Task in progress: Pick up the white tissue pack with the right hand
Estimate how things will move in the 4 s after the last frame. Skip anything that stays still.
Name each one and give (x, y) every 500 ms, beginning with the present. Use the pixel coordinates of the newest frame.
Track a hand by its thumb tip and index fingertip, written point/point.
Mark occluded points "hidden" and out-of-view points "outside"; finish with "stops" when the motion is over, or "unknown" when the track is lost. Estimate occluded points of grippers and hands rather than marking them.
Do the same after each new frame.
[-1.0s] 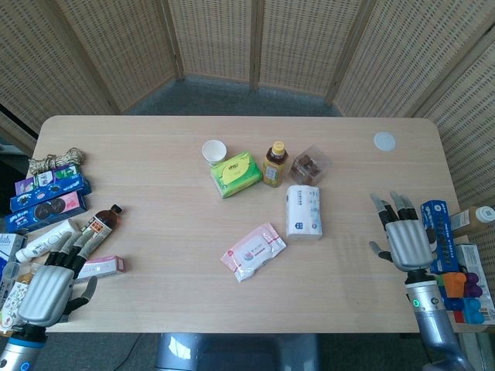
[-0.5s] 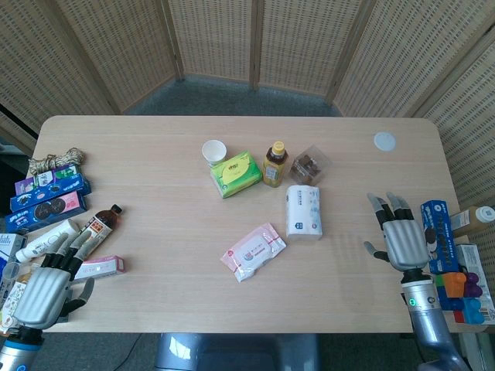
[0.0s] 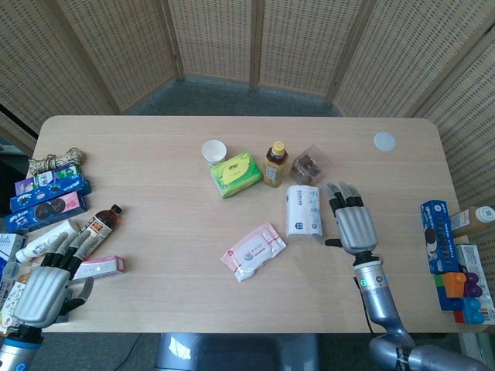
white tissue pack: (304, 212) (304, 212) (304, 211) (325, 206) (329, 206) (329, 206) (329, 206) (328, 204) (327, 182)
left robot hand: (90, 279)/(96, 237) (88, 278)/(94, 238) (86, 279)/(92, 238) (90, 278)/(96, 237) (90, 278)/(95, 237) (84, 280)/(89, 239) (80, 280)/(83, 240) stops
right robot hand: (313, 235)/(325, 185) (285, 226)/(298, 179) (293, 231)/(305, 188) (326, 227)/(340, 188) (340, 225)/(352, 179) (325, 226)/(333, 181) (326, 225)/(327, 184) (325, 221)/(325, 184) (325, 203)/(330, 162)

